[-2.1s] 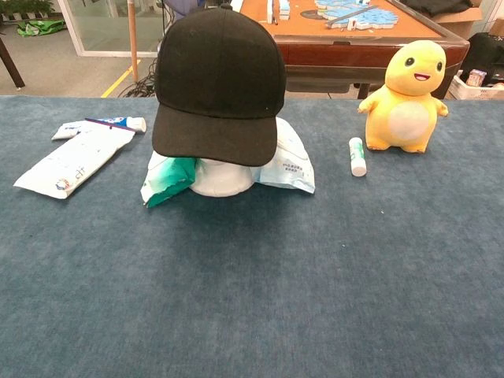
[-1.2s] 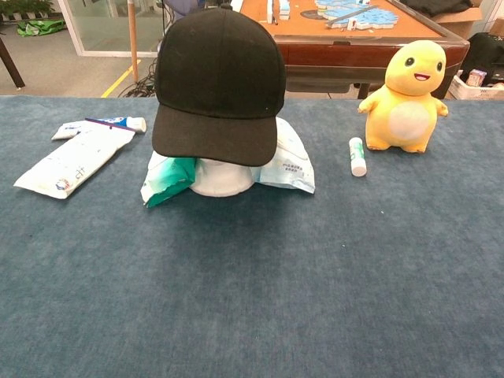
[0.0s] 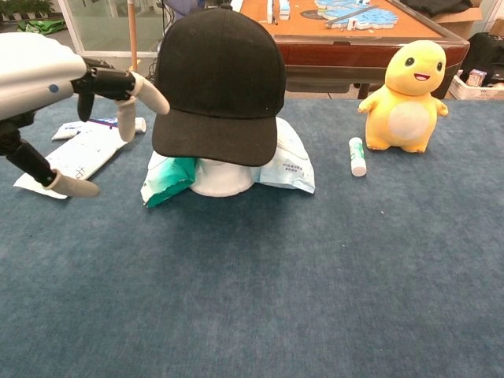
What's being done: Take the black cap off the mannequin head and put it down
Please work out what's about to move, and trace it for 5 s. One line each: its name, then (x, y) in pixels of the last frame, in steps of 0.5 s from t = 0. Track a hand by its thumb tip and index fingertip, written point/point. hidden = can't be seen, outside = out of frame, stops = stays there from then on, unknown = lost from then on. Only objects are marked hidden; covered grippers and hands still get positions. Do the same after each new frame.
black baseball cap: (219, 87) (219, 87) (219, 87) (219, 87) (219, 84) (218, 80) (216, 76) (215, 66) (213, 63) (212, 61) (211, 57)
left robot hand: (98, 191)/(166, 111) (146, 187)/(212, 107) (168, 182)/(227, 107) (184, 178)/(238, 105) (190, 165)/(234, 93) (192, 151)/(228, 82) (194, 141)/(225, 74) (192, 120)/(217, 77) (189, 110)/(210, 79) (188, 107)/(200, 86) (184, 100)/(193, 83)

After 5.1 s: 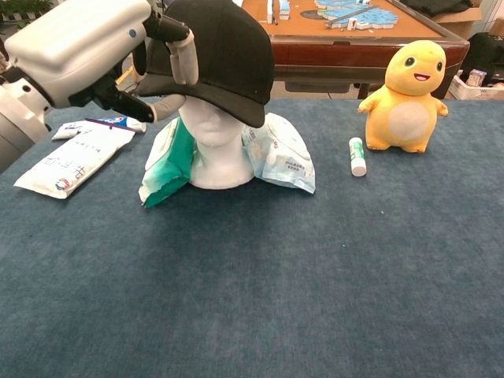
black baseball cap: (210, 57) (209, 49) (206, 46) (205, 41) (204, 35) (203, 30) (206, 27) (206, 22) (209, 22) (213, 26) (208, 28)
left robot hand: (184, 98)/(191, 83) (153, 63)/(165, 54) (141, 31)/(152, 23) (150, 11)/(160, 7) (158, 0)/(167, 0) (153, 0)/(163, 0) outside outside outside outside outside

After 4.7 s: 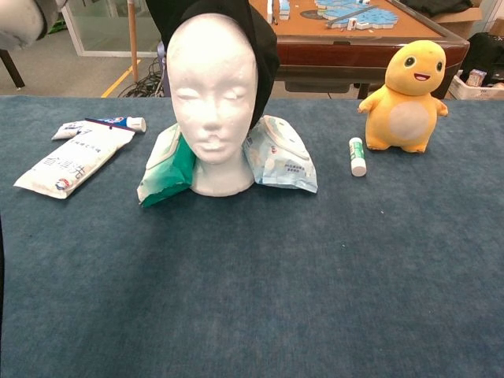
black baseball cap: (213, 28) (204, 27) (191, 26) (145, 31) (77, 48) (52, 58) (34, 78) (0, 126) (0, 126) (3, 109) (0, 139)

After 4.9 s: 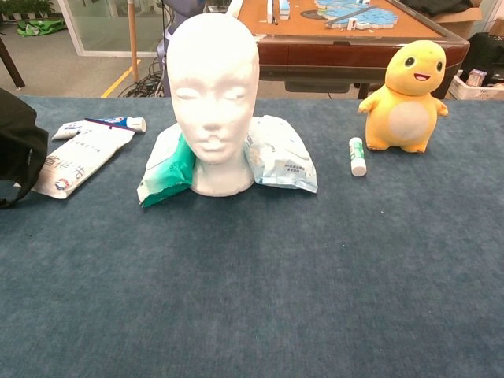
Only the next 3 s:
black baseball cap: (0, 136) (0, 149) (0, 165) (0, 183) (0, 185) (0, 206) (0, 216)

